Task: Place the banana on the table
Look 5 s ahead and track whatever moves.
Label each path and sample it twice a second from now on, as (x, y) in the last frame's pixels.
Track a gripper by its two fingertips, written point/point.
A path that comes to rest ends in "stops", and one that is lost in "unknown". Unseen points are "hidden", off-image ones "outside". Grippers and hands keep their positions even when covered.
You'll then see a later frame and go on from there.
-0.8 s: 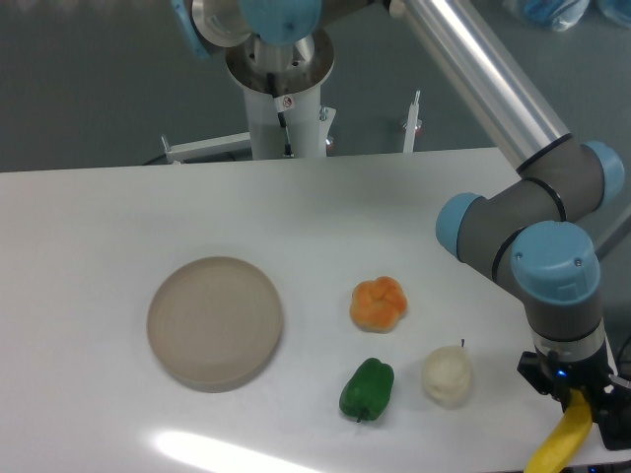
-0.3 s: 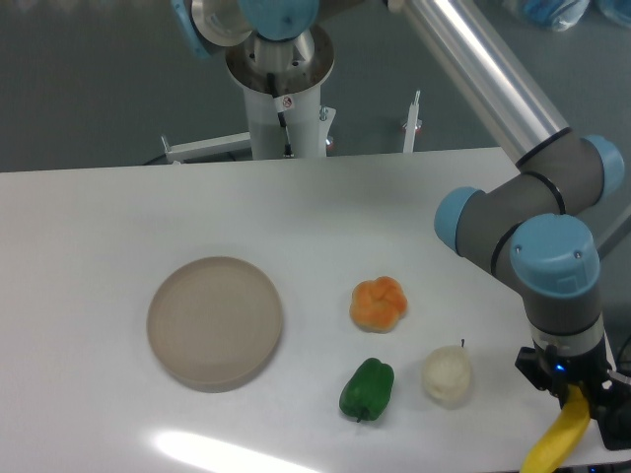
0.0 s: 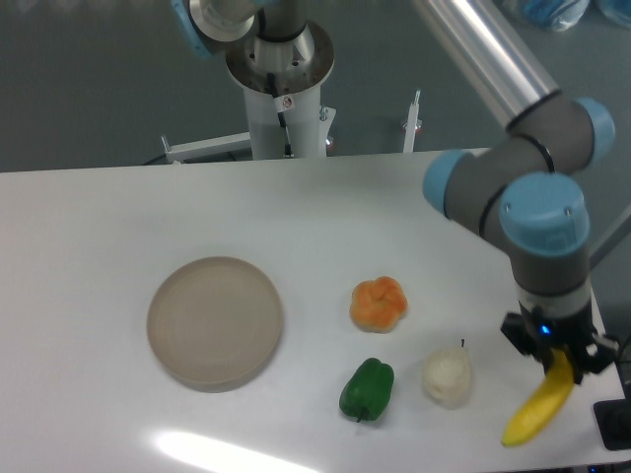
yellow banana: (547, 396) (519, 318) (498, 270) (470, 257) (459, 261) stops
gripper: (579, 383)/(559, 377) (549, 300)/(532, 293) (521, 261)/(507, 254) (493, 253)/(482, 244) (477, 261)/(466, 253) (477, 261)/(466, 253) (491, 268)/(461, 245) (537, 282)/(489, 254) (550, 301)/(492, 280) (578, 317)/(512, 299) (575, 321)/(510, 301)

